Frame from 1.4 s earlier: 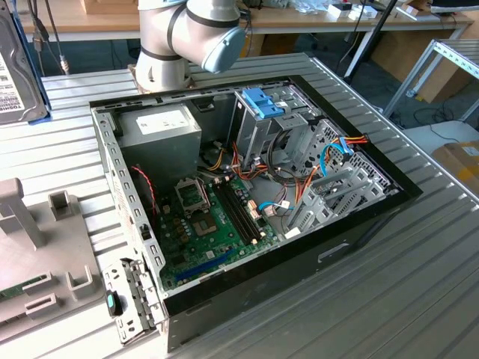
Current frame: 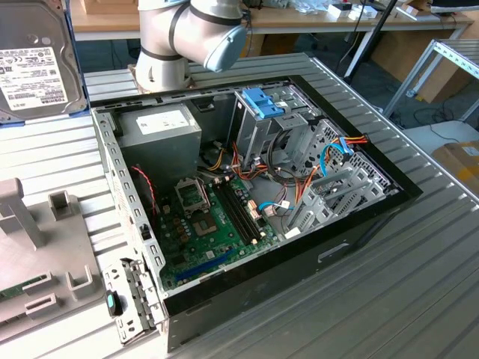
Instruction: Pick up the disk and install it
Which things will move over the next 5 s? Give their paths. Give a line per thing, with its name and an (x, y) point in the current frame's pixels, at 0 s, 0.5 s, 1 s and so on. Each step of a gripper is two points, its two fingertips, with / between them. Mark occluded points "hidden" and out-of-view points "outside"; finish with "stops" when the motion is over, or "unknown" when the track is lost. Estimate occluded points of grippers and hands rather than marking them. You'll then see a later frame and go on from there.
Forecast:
hard disk in blue caddy: (30, 54) (37, 53) (45, 52) (52, 52) (59, 50) (67, 49) (79, 48) (90, 47) (101, 46) (112, 45) (121, 44)
black two-finger gripper: outside outside outside (11, 19)/(16, 11) (19, 18)/(23, 10) (30, 17)/(34, 10) (45, 16)/(48, 9) (59, 15)/(61, 8) (71, 15)/(73, 7) (84, 14)/(85, 7) (96, 13)/(97, 6)

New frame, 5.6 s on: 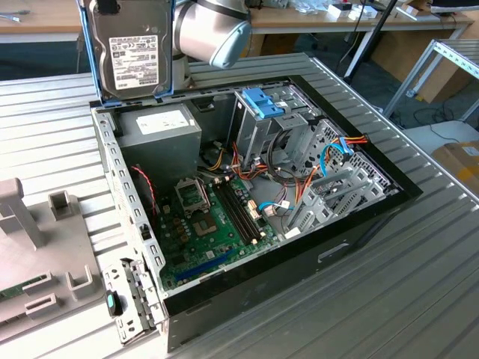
hard disk in blue caddy: (131, 43) (141, 42) (150, 41) (158, 40) (161, 42) (163, 44) (164, 46) (167, 49) (170, 51) (173, 53) (176, 56)
black two-finger gripper: (108, 13)/(108, 5) (120, 13)/(119, 5) (130, 13)/(129, 5) (139, 13)/(138, 5) (143, 14)/(141, 7) (145, 16)/(143, 9) (146, 18)/(145, 10) (149, 20)/(147, 13) (153, 23)/(151, 15) (156, 26)/(154, 18) (160, 28)/(158, 20)

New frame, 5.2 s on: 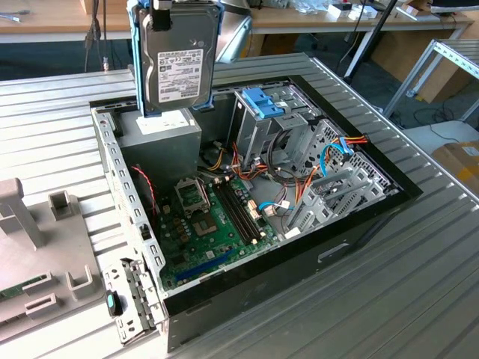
hard disk in blue caddy: (177, 57) (181, 59) (185, 62) (189, 64) (198, 72) (206, 79) (214, 86) (219, 90) (224, 95) (229, 100) (234, 107)
black two-finger gripper: (162, 29)/(159, 21) (166, 32)/(163, 23) (170, 34)/(168, 26) (174, 37)/(171, 28) (184, 45)/(181, 36) (195, 53)/(190, 45) (203, 60)/(198, 51) (209, 65)/(204, 56) (214, 70)/(209, 61) (220, 76)/(215, 66) (227, 83)/(221, 73)

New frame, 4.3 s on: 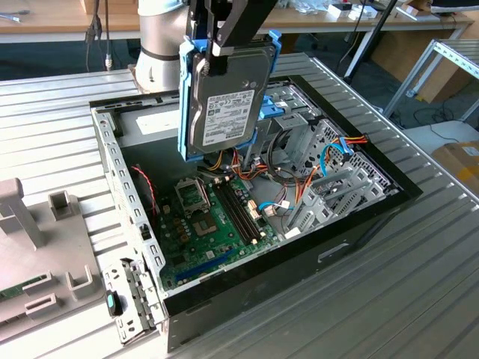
hard disk in blue caddy: (227, 98) (232, 104) (238, 111) (243, 117) (248, 122) (248, 122) (251, 128) (255, 133) (256, 134) (262, 134) (272, 132)
black two-finger gripper: (218, 73)/(213, 64) (224, 81)/(218, 71) (230, 88)/(224, 78) (237, 95)/(230, 85) (242, 101)/(235, 91) (242, 101)/(235, 91) (246, 107)/(239, 96) (251, 112)/(243, 101) (252, 113)/(244, 102) (258, 113)/(251, 102) (271, 110)/(262, 100)

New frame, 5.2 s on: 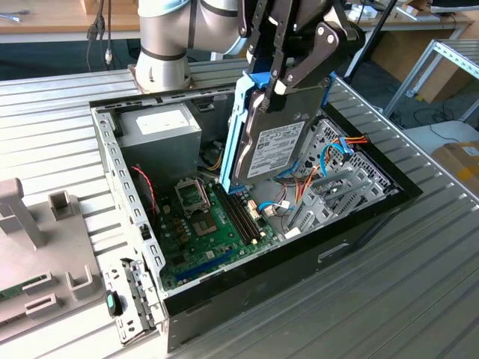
hard disk in blue caddy: (276, 131) (285, 129) (291, 127) (292, 127) (294, 127) (297, 127) (298, 127) (300, 127) (302, 127) stops
black two-finger gripper: (275, 109)/(267, 99) (286, 107)/(277, 97) (293, 106)/(284, 96) (294, 106)/(285, 96) (297, 107)/(288, 96) (300, 107)/(291, 96) (302, 107)/(293, 96) (304, 106)/(294, 96) (305, 106)/(296, 96) stops

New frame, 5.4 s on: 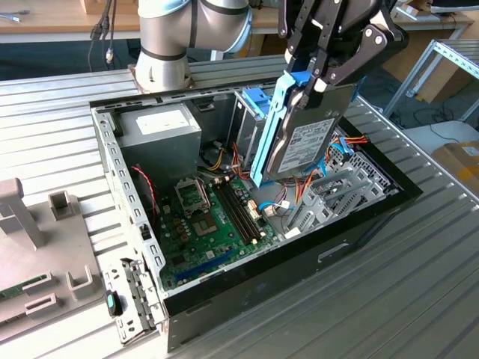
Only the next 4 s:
hard disk in blue caddy: (308, 128) (309, 128) (315, 128) (327, 128) (339, 128) (350, 128) (360, 129) (365, 131) (368, 132)
black two-finger gripper: (313, 106)/(303, 96) (315, 107)/(305, 96) (322, 107)/(312, 96) (337, 107)/(327, 96) (352, 106)/(341, 96) (366, 107)/(355, 96) (378, 108)/(366, 97) (384, 111)/(372, 100) (387, 112)/(375, 102)

